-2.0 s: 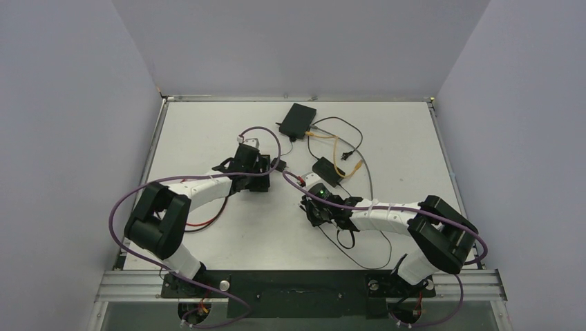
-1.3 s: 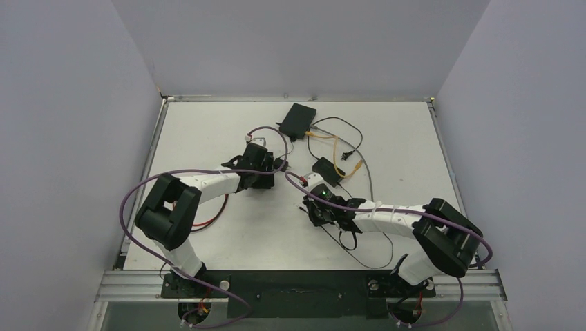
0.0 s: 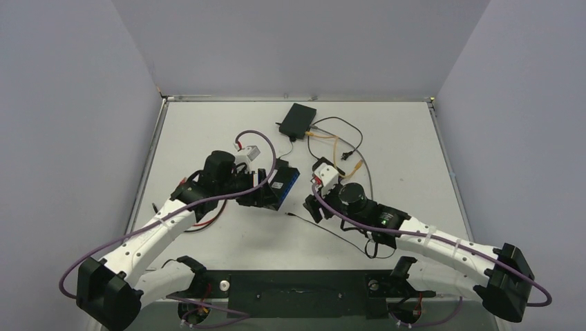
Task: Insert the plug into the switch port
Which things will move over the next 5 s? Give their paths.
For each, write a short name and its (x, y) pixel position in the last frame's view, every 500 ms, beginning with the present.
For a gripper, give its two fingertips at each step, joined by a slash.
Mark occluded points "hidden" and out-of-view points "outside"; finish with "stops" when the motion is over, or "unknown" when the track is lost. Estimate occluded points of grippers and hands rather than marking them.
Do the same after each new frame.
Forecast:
black network switch with blue ports: (281, 187) (286, 218) (284, 236) (282, 244) (280, 250) (280, 246) (283, 234) (300, 231) (292, 221) (279, 201) (266, 195)
robot's left gripper: (264, 198)/(278, 200) (266, 227)/(276, 230) (266, 243)/(271, 247) (265, 251)/(266, 256) (265, 256)/(265, 262) (266, 258)/(265, 261) (257, 227)/(263, 235) (248, 211)/(255, 217) (253, 210)/(263, 218) (258, 207)/(272, 218) (262, 206)/(276, 216)
robot's right gripper: (304, 204)/(318, 190) (299, 239)/(304, 214) (299, 241)/(301, 213) (301, 251)/(296, 223) (298, 251)/(291, 226) (296, 246)/(292, 235) (294, 232)/(291, 220) (294, 234)/(292, 223) (281, 218)/(281, 210) (268, 192)/(270, 186) (256, 185)/(256, 182)

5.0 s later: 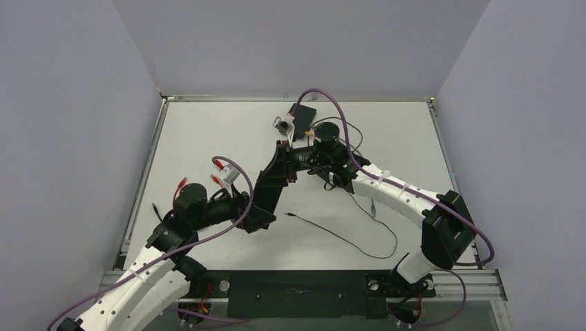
black network switch with blue ports: (266, 195) (266, 204) (269, 209) (269, 204) (266, 197) (262, 195) (263, 192) (269, 187) stops
robot's left gripper: (262, 206)/(276, 216) (264, 205)/(274, 213) (268, 210)/(271, 212) (267, 204)/(270, 206) (264, 199)/(267, 198) (260, 196)/(264, 194) (260, 194)/(264, 190) (266, 188)/(272, 179) (257, 191)/(268, 181) (248, 197)/(262, 188) (246, 177)/(267, 169)
robot's right gripper: (256, 186)/(257, 182) (256, 189)/(256, 186) (260, 196)/(260, 192) (278, 176)/(287, 168) (303, 166)/(321, 164) (313, 167)/(333, 164) (319, 176)/(341, 171) (323, 181)/(345, 175) (323, 182)/(346, 176) (329, 175)/(355, 170) (320, 180)/(345, 175)

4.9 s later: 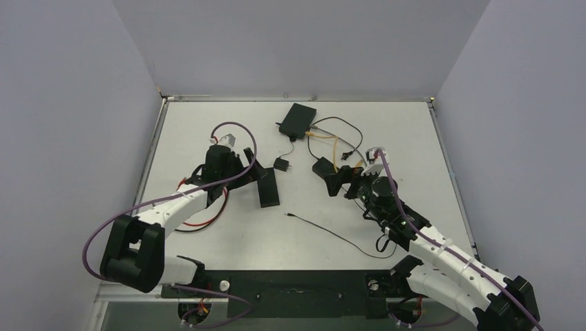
black network switch with blue ports: (267, 187) (267, 187) (267, 187) (270, 196) (272, 204) stops
robot's left gripper: (245, 180)/(266, 172) (252, 167)/(274, 161) (259, 164)/(279, 160) (259, 177)/(279, 173) (255, 189)/(274, 185) (246, 195)/(265, 190) (233, 196)/(254, 189) (230, 198)/(251, 190) (230, 198)/(251, 190) (229, 198)/(250, 190) (237, 201)/(256, 195)
robot's right gripper: (324, 176)/(350, 173) (318, 186)/(343, 179) (319, 189)/(344, 182) (317, 202)/(342, 193) (314, 211)/(335, 199) (303, 227)/(318, 207) (295, 232)/(305, 215) (293, 229)/(299, 219) (291, 228)/(294, 223) (289, 227)/(290, 225) (291, 232)/(292, 230)

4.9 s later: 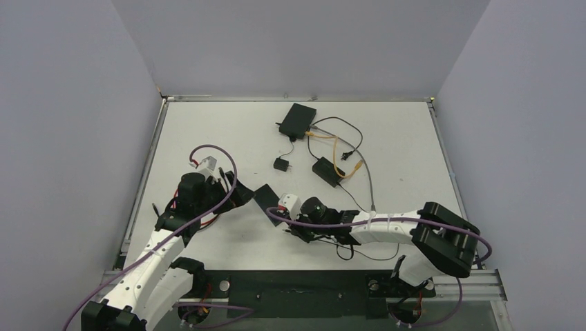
robot's left gripper: (234, 200)/(254, 193) (253, 205)/(267, 202) (269, 221)/(277, 219) (273, 224)/(278, 223) (275, 225)/(277, 225) (276, 226)/(277, 226) (277, 226)/(277, 226) (273, 226)/(279, 225) (264, 233)/(273, 230) (262, 239)/(271, 234) (261, 238)/(270, 233)
robot's right gripper: (292, 233)/(293, 231) (287, 226)/(288, 224) (285, 228)/(285, 225) (283, 228)/(284, 226) (283, 227)/(284, 225) (283, 230)/(284, 227) (284, 230)/(288, 220) (289, 226)/(299, 207) (291, 227)/(303, 209) (282, 242)/(291, 223) (279, 241)/(285, 226)

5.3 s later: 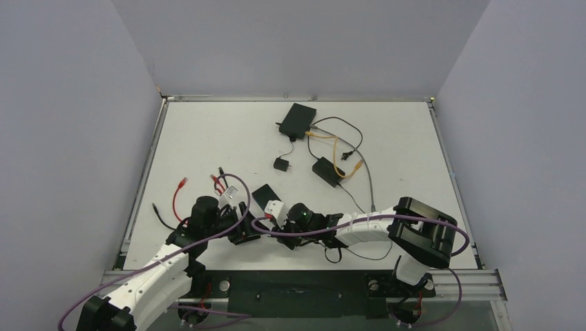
robot's left gripper: (260, 235)/(268, 229) (258, 234)/(266, 227) (259, 236)/(267, 229) (265, 232)/(272, 227) (269, 230)/(273, 227) (269, 230)/(272, 228) stops

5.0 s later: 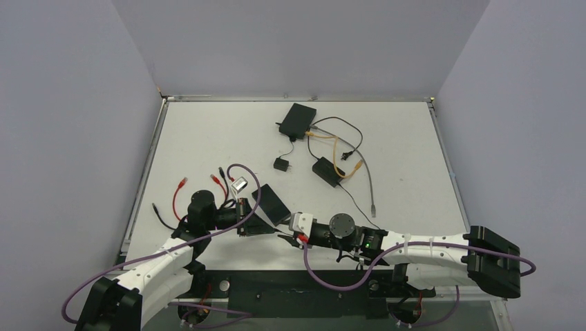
robot's left gripper: (274, 229)/(274, 229) (274, 229)/(274, 229) (274, 230)/(275, 229) (274, 230)/(274, 230) (272, 221)/(276, 219) (258, 205)/(270, 199) (249, 190)/(265, 182) (254, 185)/(269, 177) (258, 188)/(272, 180) stops
robot's right gripper: (278, 235)/(280, 224) (278, 235)/(279, 228) (277, 235)/(278, 230) (278, 234)/(278, 231) (286, 231)/(287, 228) (293, 229)/(294, 227) (291, 233)/(293, 231) (293, 232)/(295, 231) (290, 229)/(291, 228) stops

